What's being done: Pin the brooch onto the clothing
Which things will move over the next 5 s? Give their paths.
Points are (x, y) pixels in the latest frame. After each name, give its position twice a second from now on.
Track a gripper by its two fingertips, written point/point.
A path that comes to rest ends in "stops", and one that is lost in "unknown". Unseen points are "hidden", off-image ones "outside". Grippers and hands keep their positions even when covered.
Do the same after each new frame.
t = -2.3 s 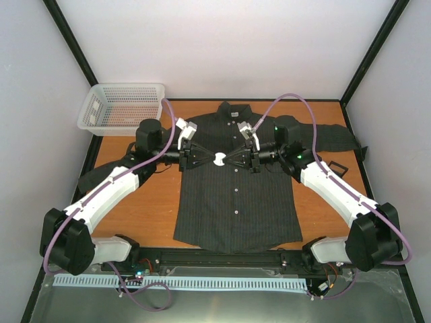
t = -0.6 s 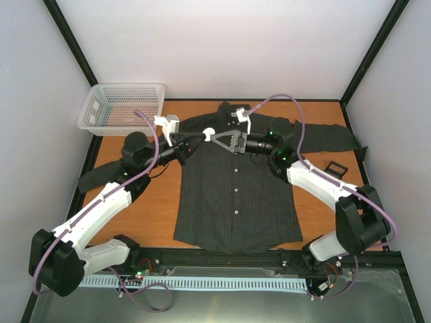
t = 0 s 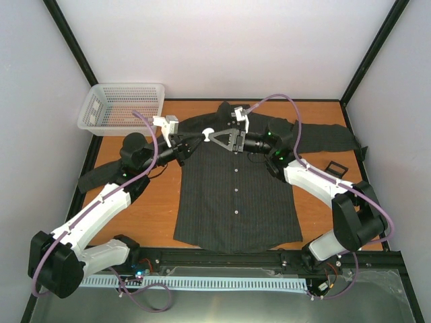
round brooch: (208, 135) (208, 135) (207, 136) (207, 135) (209, 138) (212, 141) (213, 147) (214, 153) (214, 156) (214, 155) (211, 152)
robot's left gripper: (205, 136)/(205, 137) (205, 137)/(205, 137) (204, 138)/(204, 139) (200, 135)/(201, 135) (207, 140)/(207, 141) (208, 142)/(209, 143) (205, 144)/(208, 149) (207, 154)/(208, 158) (209, 155)/(209, 158) (209, 156)/(209, 157) (207, 151)/(207, 151)
robot's right gripper: (209, 136)/(210, 136) (208, 137)/(209, 136) (207, 141)/(208, 140) (219, 151)/(225, 145) (215, 144)/(217, 140) (216, 143)/(216, 142) (217, 149)/(217, 148) (219, 155)/(219, 155) (219, 157)/(219, 156) (219, 157)/(219, 157) (219, 155)/(219, 151)

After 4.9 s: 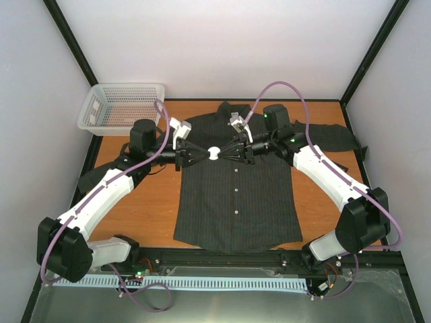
round brooch: (213, 153) (195, 143) (183, 148) (183, 138) (183, 129) (188, 127) (187, 127) (185, 128) (185, 129) (191, 127) (201, 123)
robot's left gripper: (209, 154)/(209, 154) (191, 144)/(192, 144) (180, 150)/(180, 150) (181, 143)/(181, 142) (181, 132)/(182, 132) (186, 128)/(186, 128) (186, 127)/(186, 127) (183, 131)/(183, 131) (182, 131)/(183, 131) (189, 129)/(189, 129) (198, 124)/(199, 124)
robot's right gripper: (219, 155)/(219, 153) (224, 147)/(234, 141) (212, 138)/(224, 132) (214, 139)/(226, 132) (216, 143)/(223, 139) (218, 141)/(218, 141) (211, 135)/(222, 130) (213, 142)/(226, 135) (219, 141)/(221, 140) (217, 140)/(218, 140) (216, 137)/(217, 137)

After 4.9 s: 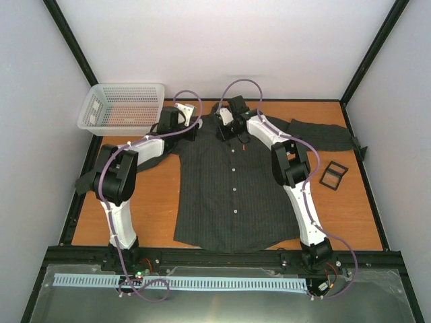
round brooch: (200, 123) (205, 120) hidden hidden hidden hidden hidden (211, 132) (211, 132) (218, 136) (218, 136)
robot's left gripper: (197, 125)/(198, 125) (201, 121)/(202, 121) (203, 123)/(204, 123) (208, 129)/(208, 129) (208, 131)/(208, 131) (210, 133)/(210, 133) (209, 133)/(210, 133) (209, 134)/(209, 134) (209, 135)/(209, 135) (213, 137)/(213, 137) (211, 139)/(212, 139)
robot's right gripper: (216, 137)/(217, 137) (216, 137)/(216, 137) (214, 136)/(215, 136) (214, 135)/(214, 135) (214, 134)/(214, 134) (214, 134)/(214, 134) (214, 135)/(214, 135) (213, 135)/(214, 135) (213, 138)/(216, 137) (218, 144)/(226, 143) (217, 140)/(226, 138)

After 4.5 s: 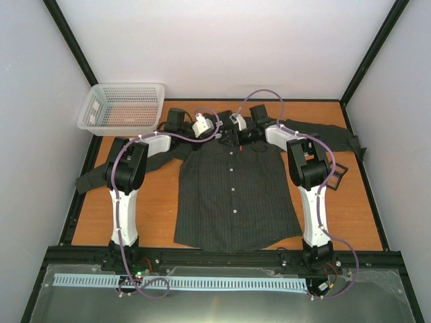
robot's right gripper: (219, 142)/(226, 142) (217, 139)/(226, 137) (218, 147)/(224, 145) (217, 142)/(220, 142) (217, 146)/(222, 145) (216, 144)/(222, 143) (215, 140)/(220, 139) (215, 141)/(219, 140) (214, 139)/(219, 139) stops

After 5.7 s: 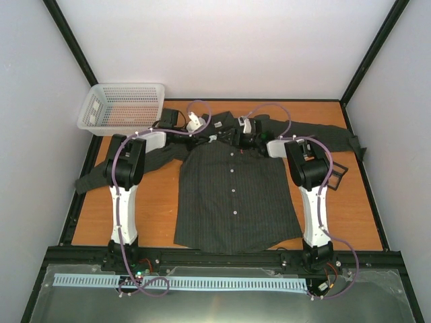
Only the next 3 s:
robot's left gripper: (210, 140)/(210, 140) (207, 131)/(212, 138) (196, 142)/(204, 144) (184, 150)/(194, 150) (185, 136)/(195, 136) (197, 123)/(206, 122) (190, 121)/(199, 120)
robot's right gripper: (219, 137)/(228, 141) (231, 125)/(242, 126) (238, 125)/(248, 123) (252, 119)/(263, 118) (253, 112)/(267, 112) (238, 130)/(255, 129) (243, 137)/(263, 136)

